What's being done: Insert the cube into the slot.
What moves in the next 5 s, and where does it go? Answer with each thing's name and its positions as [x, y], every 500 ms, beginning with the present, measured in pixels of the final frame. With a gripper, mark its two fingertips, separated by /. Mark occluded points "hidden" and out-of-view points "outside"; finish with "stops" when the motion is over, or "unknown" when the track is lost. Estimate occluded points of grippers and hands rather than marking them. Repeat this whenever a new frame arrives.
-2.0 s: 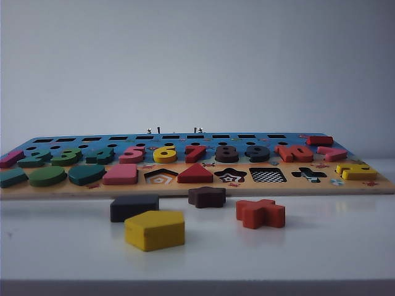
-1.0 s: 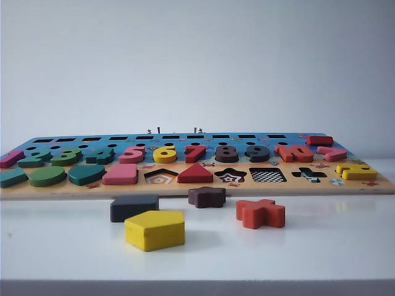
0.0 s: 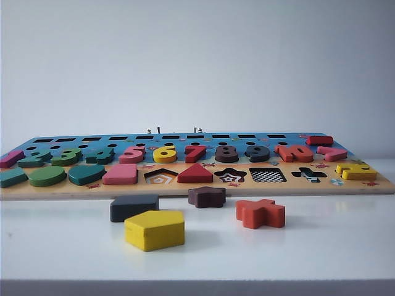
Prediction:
robot's right gripper: outside [295, 75]/[309, 82] [216, 51]/[256, 86] [188, 110]/[205, 115] [149, 158]/[168, 143] [112, 167]/[142, 155] [104, 200]/[134, 182] [106, 222]/[131, 202] [106, 216]/[126, 201] [105, 217]/[127, 201] [104, 231]/[127, 211]

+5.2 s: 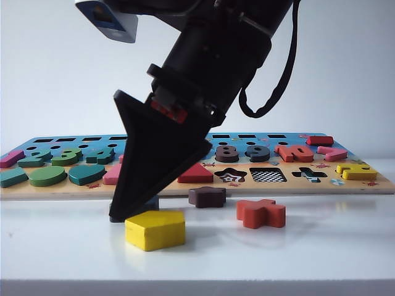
dark blue square block: [135, 208] [134, 208] [138, 185] [161, 151] [228, 120] [260, 131] [266, 142] [268, 153] [264, 162] [266, 164] [268, 167]
robot's right gripper: [106, 231]/[126, 214] [113, 231]/[130, 215] [115, 220]/[128, 208] [139, 161]/[147, 152] [219, 135]/[221, 125] [252, 146]/[249, 136] [272, 165]/[265, 153] [263, 168]/[257, 155] [258, 179]/[252, 165] [260, 179]/[254, 165] [264, 186]/[258, 173]

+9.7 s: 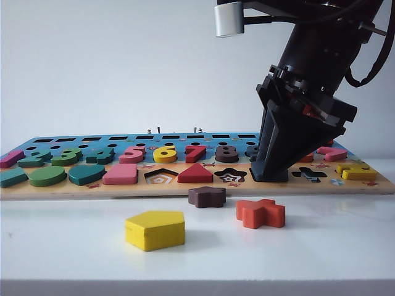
robot's right gripper: [262, 187]/[257, 170] [258, 185]/[254, 167] [251, 155]/[252, 140] [240, 121]/[247, 114] [241, 20]/[242, 20] [295, 33]/[295, 34] [353, 35]/[353, 35] outside outside outside outside

